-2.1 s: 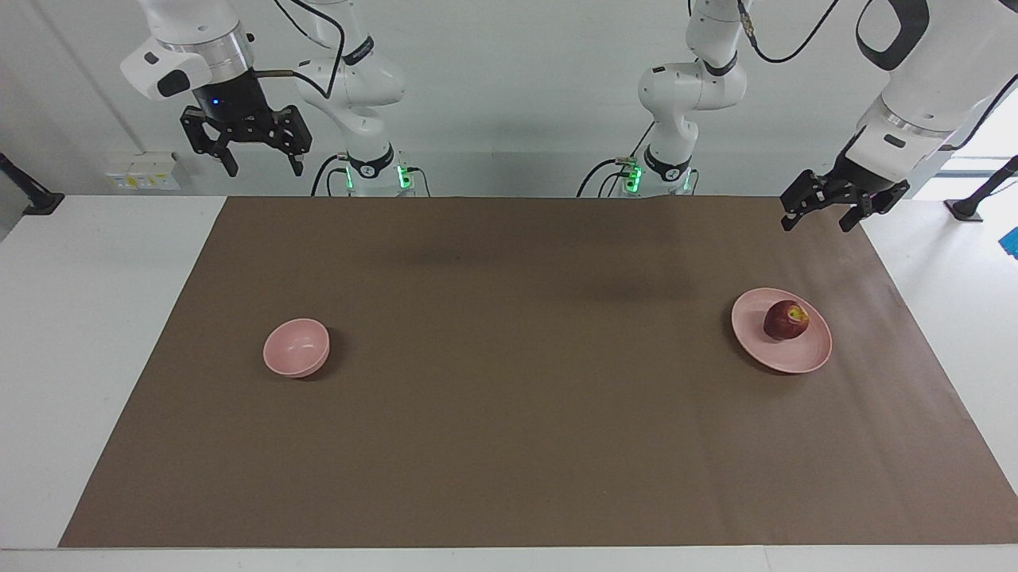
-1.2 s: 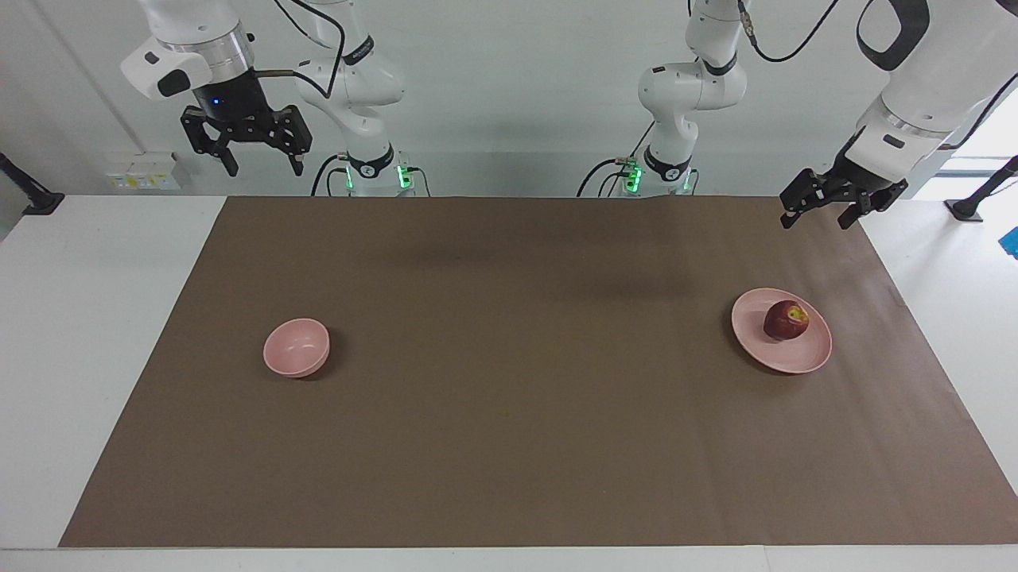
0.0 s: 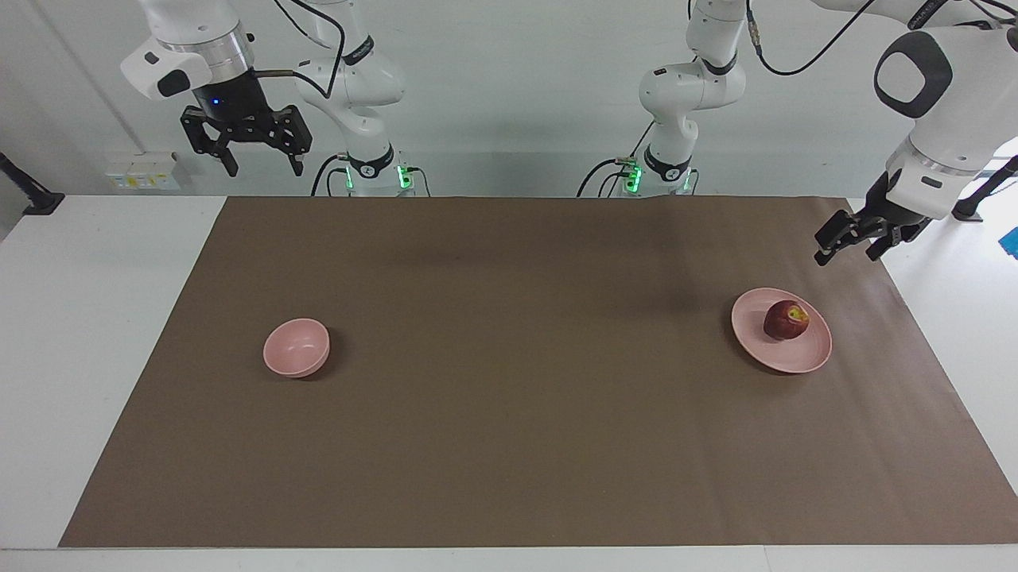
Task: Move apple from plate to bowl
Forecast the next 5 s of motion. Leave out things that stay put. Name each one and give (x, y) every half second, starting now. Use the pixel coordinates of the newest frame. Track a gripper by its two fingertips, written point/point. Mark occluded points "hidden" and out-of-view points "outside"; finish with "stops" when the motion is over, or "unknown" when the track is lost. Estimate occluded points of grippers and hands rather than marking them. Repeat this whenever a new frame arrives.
dark red apple: (786, 319) (786, 319) (786, 319) (786, 319) (787, 319) (795, 319) (809, 309) (751, 298) (667, 280) (604, 251) (594, 254)
robot's left gripper: (824, 264)/(873, 259) (803, 313)/(847, 307) (772, 330)/(814, 328) (775, 327)/(816, 326) (770, 328)/(807, 327) (778, 328)/(812, 327) (793, 314)/(830, 313) (741, 307)/(772, 301) (649, 292)/(677, 279) (594, 266)/(617, 250) (584, 271)/(602, 252)
robot's right gripper: (236, 171)/(297, 171) (237, 171)/(297, 171) (241, 171)/(302, 170) (258, 194)/(315, 192) (304, 224)/(356, 214) (348, 246)/(395, 230) (406, 276)/(445, 254) (446, 270)/(476, 240) (471, 258)/(493, 225) (481, 248)/(502, 216) (489, 248)/(511, 215)

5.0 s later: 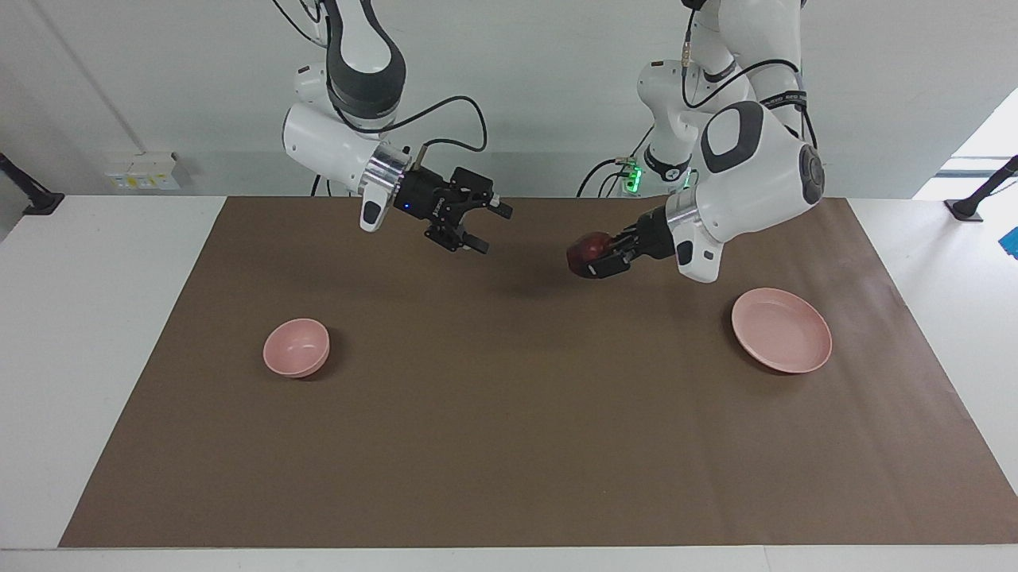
dark red apple: (593, 254) (555, 260) (542, 252) (523, 240) (509, 235) (509, 235) (509, 235) (509, 236) (509, 237) (498, 244) (426, 276)
robot's left gripper: (583, 271)/(601, 252) (547, 279)/(560, 256) (538, 271)/(549, 247) (515, 253)/(527, 229) (503, 253)/(514, 228) (503, 253)/(514, 228) (503, 253)/(514, 228) (503, 253)/(514, 228) (510, 258)/(522, 227) (565, 280)/(579, 250) (624, 280)/(649, 258)
robot's right gripper: (489, 248)/(511, 215) (498, 247)/(521, 215) (494, 257)/(518, 227) (498, 256)/(522, 226) (508, 252)/(533, 221) (508, 252)/(533, 222) (511, 251)/(533, 224) (511, 251)/(533, 224) (512, 250)/(534, 224) (506, 255)/(529, 229) (410, 293)/(442, 275)

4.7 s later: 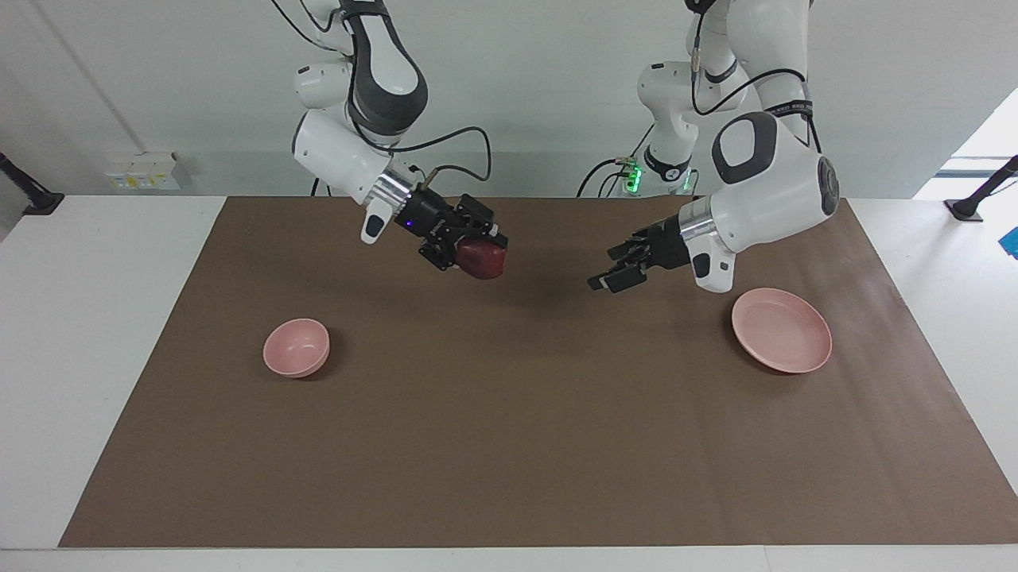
dark red apple: (480, 256) (383, 291) (321, 311) (301, 329) (291, 342) (293, 346) stops
robot's left gripper: (594, 284)/(612, 257) (645, 280)/(679, 265) (716, 271)/(766, 274) (768, 245)/(824, 250) (783, 234)/(841, 238) (798, 228)/(857, 233) (789, 227)/(845, 226) (787, 226)/(845, 228) (790, 224)/(848, 226) (800, 224)/(857, 225) (800, 224)/(857, 225)
robot's right gripper: (477, 270)/(503, 247) (372, 303)/(408, 287) (303, 321)/(345, 309) (271, 339)/(316, 329) (270, 349)/(314, 340) (274, 352)/(316, 343) (273, 353)/(315, 344) (270, 353)/(317, 344) (269, 353)/(317, 344) (249, 332)/(301, 326) (229, 245)/(286, 244)

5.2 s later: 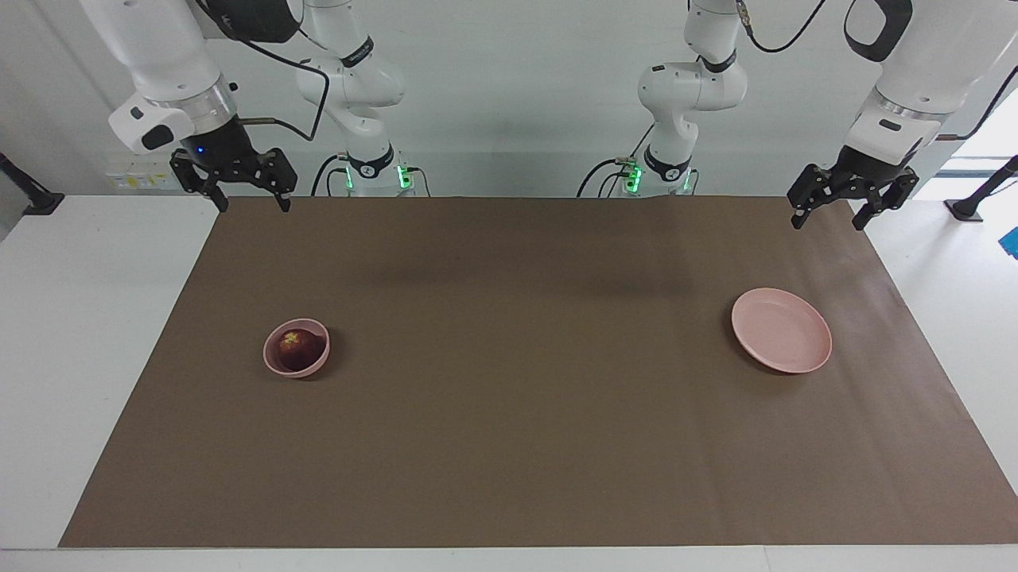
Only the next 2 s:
robot's right gripper: (227, 206)/(285, 206) (223, 181)/(283, 181) (216, 180)/(277, 182) stops

